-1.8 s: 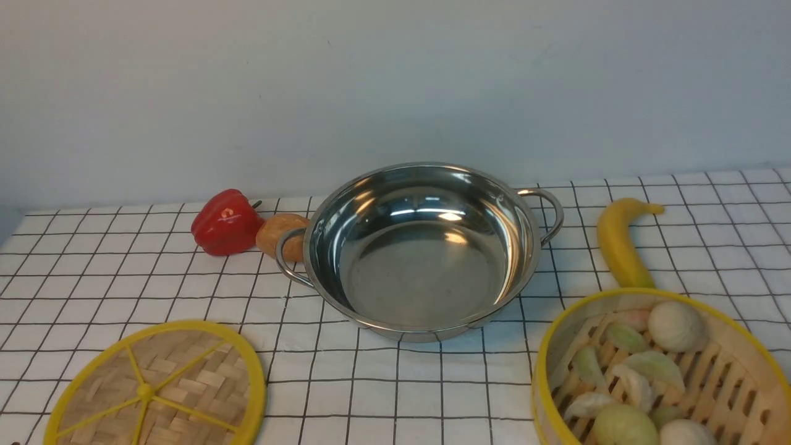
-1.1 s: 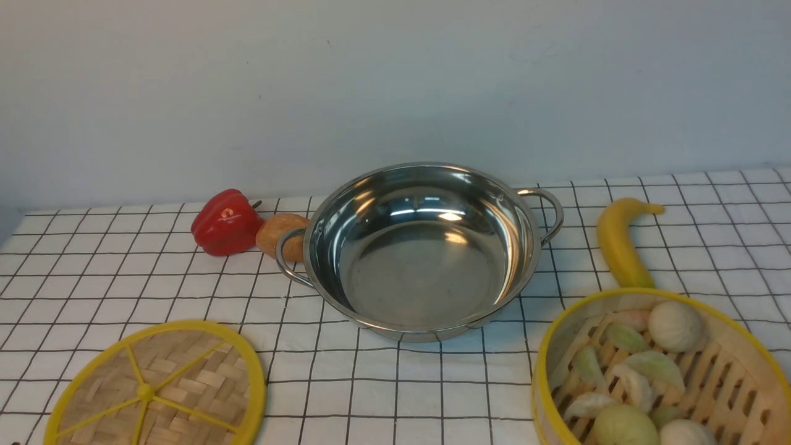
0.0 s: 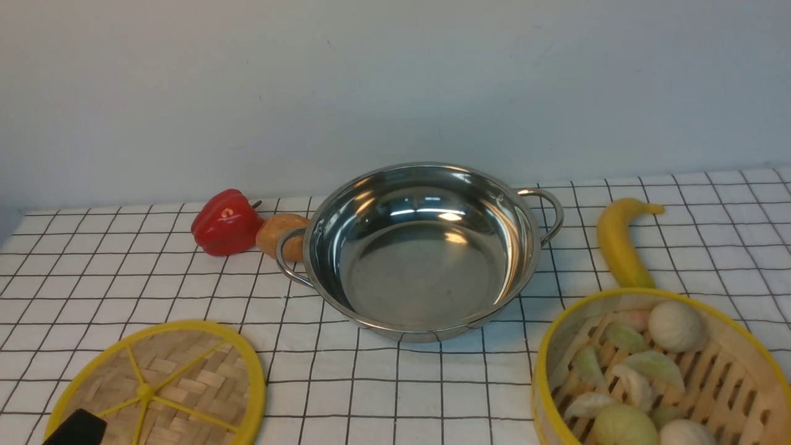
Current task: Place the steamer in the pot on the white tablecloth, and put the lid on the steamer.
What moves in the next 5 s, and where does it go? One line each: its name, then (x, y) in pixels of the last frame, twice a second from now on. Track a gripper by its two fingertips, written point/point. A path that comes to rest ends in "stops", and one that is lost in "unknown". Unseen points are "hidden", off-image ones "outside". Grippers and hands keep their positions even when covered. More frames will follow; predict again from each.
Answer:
robot's left gripper: (81, 434)/(93, 422) (44, 410)/(51, 395) outside (170, 254)/(199, 258) (49, 355)/(83, 362) outside/(11, 362) outside (42, 360)/(72, 353) (87, 363)/(116, 365) (88, 358)/(117, 358) (96, 355)/(125, 355)
robot's right gripper: outside outside outside (735, 267)/(750, 261) outside (778, 426)/outside outside outside outside outside outside

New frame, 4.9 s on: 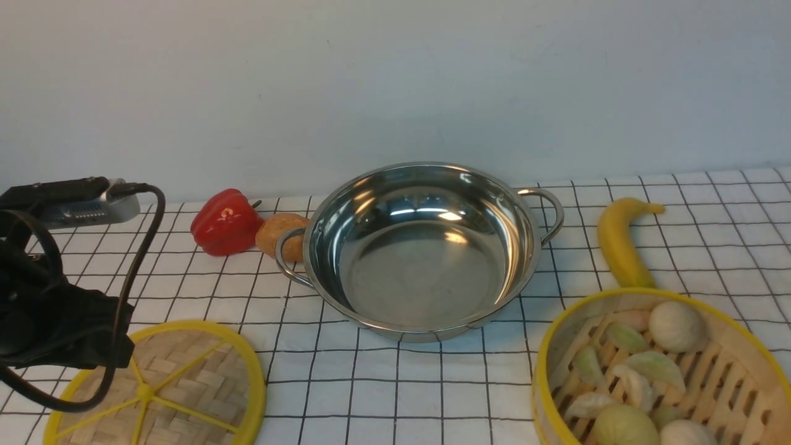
bamboo steamer with dumplings: (667, 393) (667, 393) (666, 393) (665, 393) (665, 395) (667, 397) (677, 366) (646, 313) (507, 210) (430, 213) (421, 239)
robot's right gripper: outside outside (770, 395)/outside (762, 402)/(790, 404) (771, 402)/outside (778, 402)/(789, 403) outside (777, 281)/(788, 281) (599, 175)/(608, 174) (495, 172)/(503, 172) (501, 209)/(509, 209)

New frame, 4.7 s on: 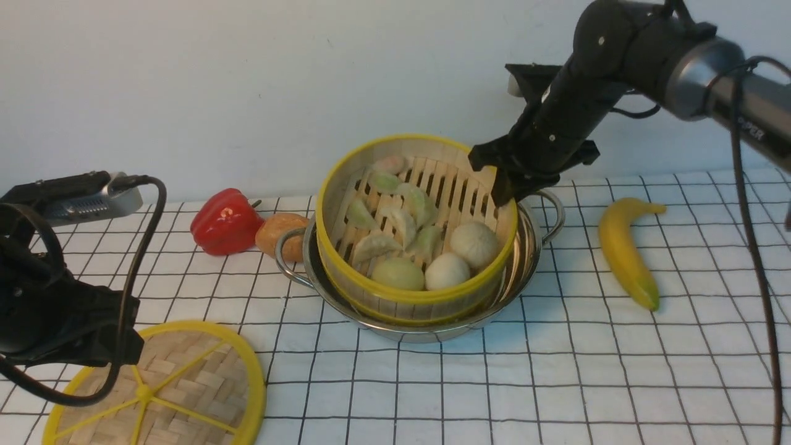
bamboo steamer with dumplings: (418, 231) (424, 245) stops
robot's left gripper: (106, 353)/(134, 352) (106, 353)/(134, 352) (106, 354)/(134, 352) (106, 354)/(134, 353) (106, 354)/(134, 353) (106, 336)/(134, 335) (104, 344)/(132, 341) (116, 358)/(143, 354) (127, 379)/(152, 376) (122, 374)/(148, 370) (122, 374)/(148, 370)
robot's right gripper: (495, 195)/(503, 195) (500, 218)/(508, 217) (498, 218)/(507, 217) (479, 214)/(511, 213) (484, 207)/(518, 205) (512, 49)/(550, 45) outside outside outside outside outside

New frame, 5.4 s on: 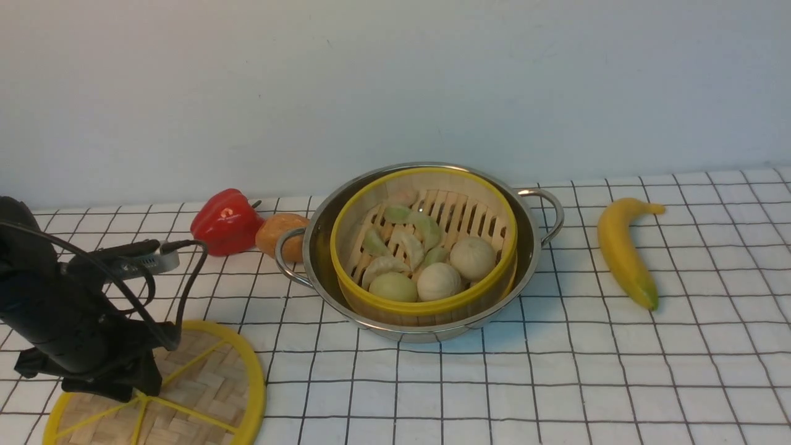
yellow-rimmed woven lid: (154, 403) (153, 403) (150, 403) (243, 319) (336, 234) (411, 171) (413, 194) (415, 213) (417, 220) (420, 227) (421, 233)
robot's left gripper: (129, 391)/(154, 387) (131, 400)/(152, 396) (129, 400)/(143, 398) (71, 305)/(88, 303) (250, 174)/(263, 175) (391, 158)/(403, 161) (387, 158)/(400, 160) (394, 197)/(406, 200) (396, 209)/(408, 212) (404, 203)/(415, 207) (409, 210)/(420, 213)

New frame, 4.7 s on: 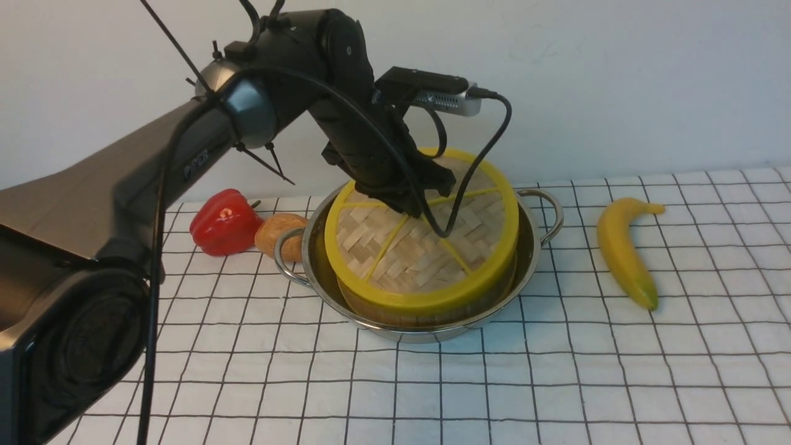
robot's left gripper: (406, 206)/(418, 209) (409, 210)/(420, 213) (414, 207)/(425, 211) (418, 188)/(430, 192) (414, 203)/(425, 207) (416, 200)/(427, 203) (411, 202)/(422, 205) (414, 206)/(425, 209) (409, 205)/(429, 211) (378, 142)/(425, 161) outside

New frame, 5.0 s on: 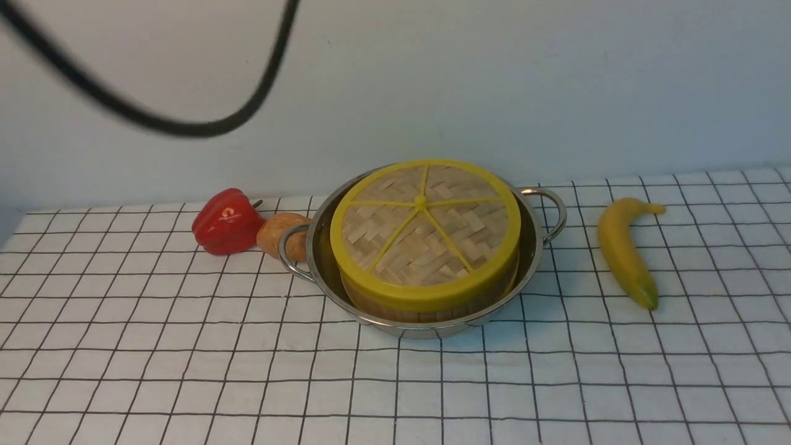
robot's left gripper: outside (156, 252)/(156, 252) (142, 287)/(143, 288) (47, 245)/(50, 246) outside outside outside outside stops

